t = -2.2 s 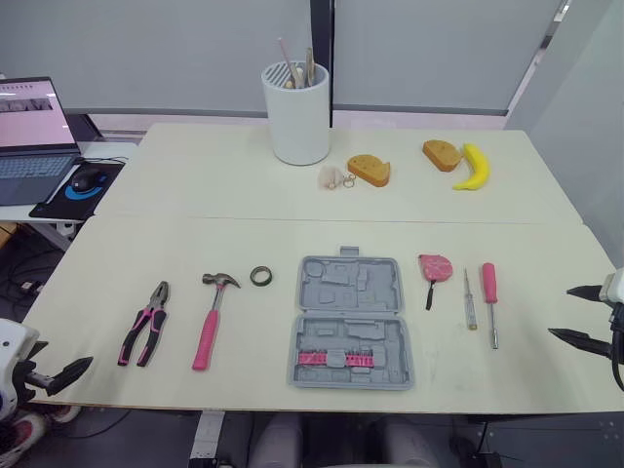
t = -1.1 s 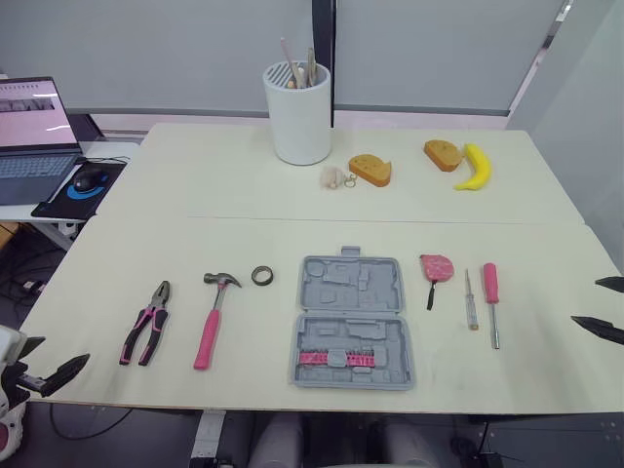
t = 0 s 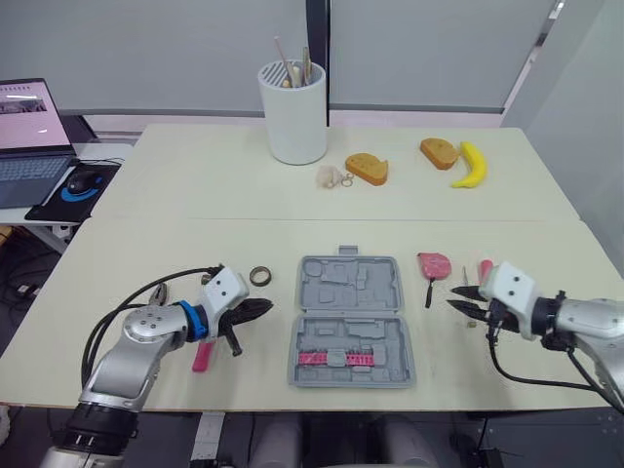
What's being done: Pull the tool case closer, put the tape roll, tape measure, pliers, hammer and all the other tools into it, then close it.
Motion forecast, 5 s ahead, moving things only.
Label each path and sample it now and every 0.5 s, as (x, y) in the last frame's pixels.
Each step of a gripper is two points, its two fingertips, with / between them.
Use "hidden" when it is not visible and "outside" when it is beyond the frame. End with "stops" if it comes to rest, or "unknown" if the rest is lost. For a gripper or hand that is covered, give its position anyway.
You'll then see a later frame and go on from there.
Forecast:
grey tool case: (351, 322) (352, 321) (354, 321) (351, 342) (351, 356) (350, 365) stops
left gripper: (273, 306)/(271, 301) (291, 309)/(289, 305) (309, 311)/(307, 309) (304, 331)/(302, 329) (304, 342)/(302, 340) (302, 350)/(300, 348) (302, 352)/(300, 350) (289, 349)/(287, 346) (260, 341)/(253, 332) (224, 334)/(210, 314) (189, 326)/(167, 297)
right gripper: (447, 300)/(450, 290) (422, 307)/(426, 300) (398, 313)/(401, 311) (396, 331)/(399, 330) (398, 345)/(401, 343) (398, 354)/(401, 352) (398, 355)/(401, 353) (412, 356)/(415, 353) (437, 351)/(443, 339) (462, 341)/(472, 316) (487, 331)/(502, 292)

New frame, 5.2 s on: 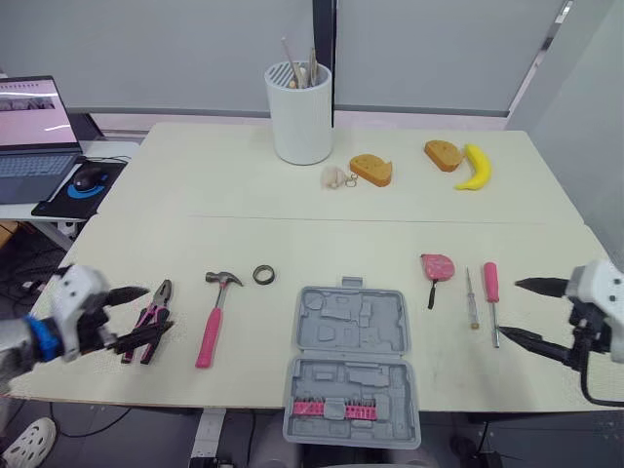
black tape roll: (260, 276) (260, 276) (260, 276) (257, 276) (253, 263) (283, 283) (309, 299) stops
left gripper: (175, 323)/(150, 290) (229, 300)/(222, 277) (255, 292)/(251, 272) (265, 290)/(262, 275) (261, 270)/(258, 263) (292, 291)/(290, 283) (318, 307)/(316, 298) (317, 304)/(314, 292) (316, 296)/(308, 274) (317, 291)/(315, 282) (308, 285)/(306, 276)
right gripper: (497, 327)/(514, 283) (415, 327)/(426, 275) (384, 333)/(395, 282) (383, 339)/(394, 288) (385, 340)/(398, 290) (386, 340)/(400, 291) (387, 339)/(402, 292) (386, 344)/(400, 295) (387, 345)/(403, 296) (387, 345)/(403, 296) (390, 341)/(407, 293)

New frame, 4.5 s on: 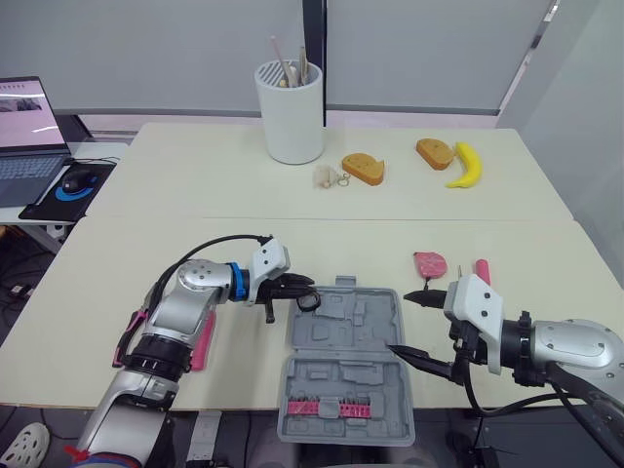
pink tape measure: (431, 267) (431, 267) (431, 267) (433, 268) (435, 269) (434, 269) (432, 268) (430, 266) (428, 265) (429, 280) (435, 319)
left gripper: (317, 291)/(315, 282) (308, 285)/(306, 276) (298, 279)/(296, 271) (220, 311)/(206, 299) (124, 353)/(94, 334) (193, 341)/(173, 307) (286, 321)/(278, 273) (309, 325)/(303, 275) (332, 330)/(328, 276) (341, 343)/(341, 286) (330, 371)/(335, 309)
right gripper: (387, 345)/(403, 296) (390, 341)/(407, 293) (393, 337)/(411, 289) (450, 335)/(472, 293) (520, 334)/(547, 297) (486, 318)/(515, 290) (436, 302)/(465, 282) (433, 294)/(453, 281) (429, 287)/(440, 279) (429, 299)/(434, 295) (435, 339)/(441, 334)

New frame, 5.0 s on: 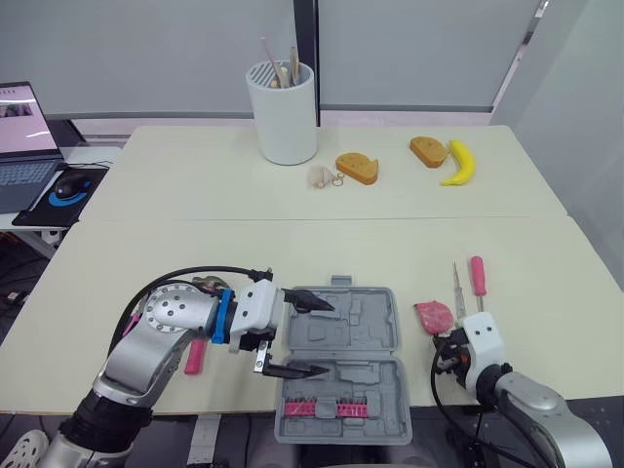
pink tape measure: (435, 319) (435, 348) (435, 364) (435, 369) (435, 370) (438, 372) (437, 372) (437, 371) (438, 363) (422, 333) (389, 307)
left gripper: (330, 371)/(335, 309) (328, 381)/(336, 317) (329, 387)/(338, 323) (331, 389)/(340, 325) (332, 390)/(341, 326) (336, 392)/(345, 327) (340, 398)/(349, 332) (339, 401)/(349, 335) (335, 391)/(344, 327) (325, 359)/(326, 302) (315, 337)/(311, 287)
right gripper: (435, 339)/(441, 334) (432, 371)/(439, 367) (431, 389)/(438, 385) (428, 395)/(447, 387) (443, 415)/(457, 369) (447, 403)/(446, 350) (446, 393)/(440, 343) (439, 391)/(434, 344) (436, 382)/(432, 339) (421, 351)/(417, 313) (391, 323)/(387, 289)

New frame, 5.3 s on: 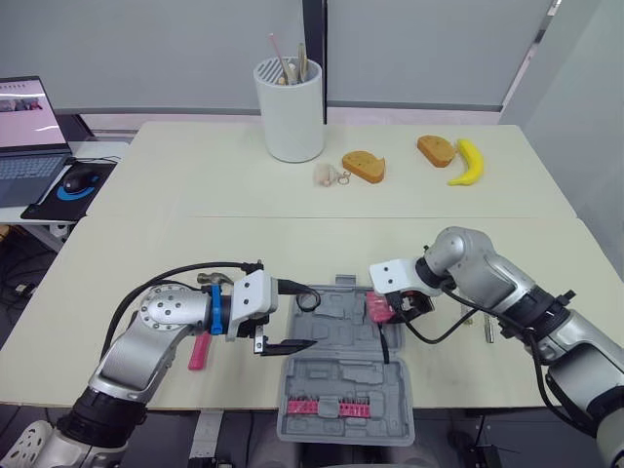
left gripper: (318, 341)/(315, 292) (321, 343)/(318, 293) (324, 346)/(319, 293) (324, 344)/(320, 291) (325, 339)/(323, 287) (322, 337)/(318, 286) (292, 318)/(281, 273) (263, 299)/(244, 261) (148, 334)/(118, 312) (112, 353)/(76, 340) (138, 330)/(97, 328)
right gripper: (387, 321)/(383, 291) (384, 315)/(381, 286) (383, 312)/(381, 285) (383, 312)/(379, 291) (376, 303)/(375, 294) (381, 300)/(381, 292) (387, 287)/(388, 277) (393, 273)/(395, 262) (490, 318)/(512, 286) (481, 324)/(499, 279) (396, 322)/(396, 263)

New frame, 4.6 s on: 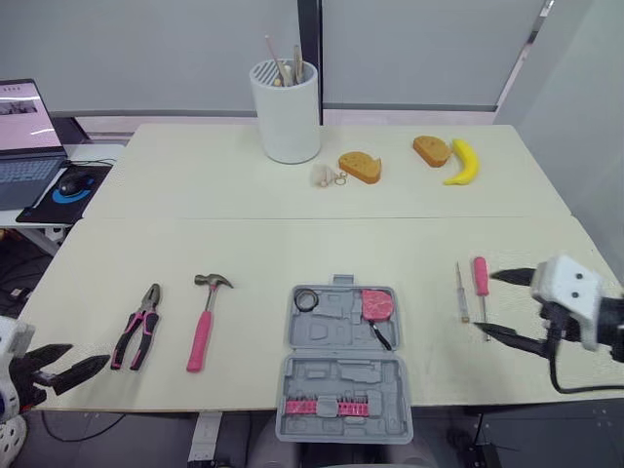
pink and black pliers: (141, 325) (143, 322) (141, 324) (144, 328) (144, 330) (143, 332) (143, 334) (191, 319) (302, 305) (347, 318) (349, 315)
left gripper: (110, 355)/(73, 344) (144, 324)/(102, 324) (173, 314)/(138, 314) (168, 316)/(137, 316) (170, 318)/(139, 319) (167, 322)/(133, 324) (163, 327)/(130, 329) (209, 318)/(187, 309) (314, 315)/(310, 289) (356, 329)/(355, 303) (357, 326)/(355, 302)
right gripper: (473, 323)/(488, 276) (377, 322)/(373, 260) (374, 329)/(369, 269) (373, 329)/(370, 268) (372, 326)/(370, 265) (372, 327)/(369, 267) (372, 328)/(369, 270) (382, 328)/(384, 271) (402, 341)/(409, 286) (379, 348)/(389, 305) (360, 333)/(369, 309)

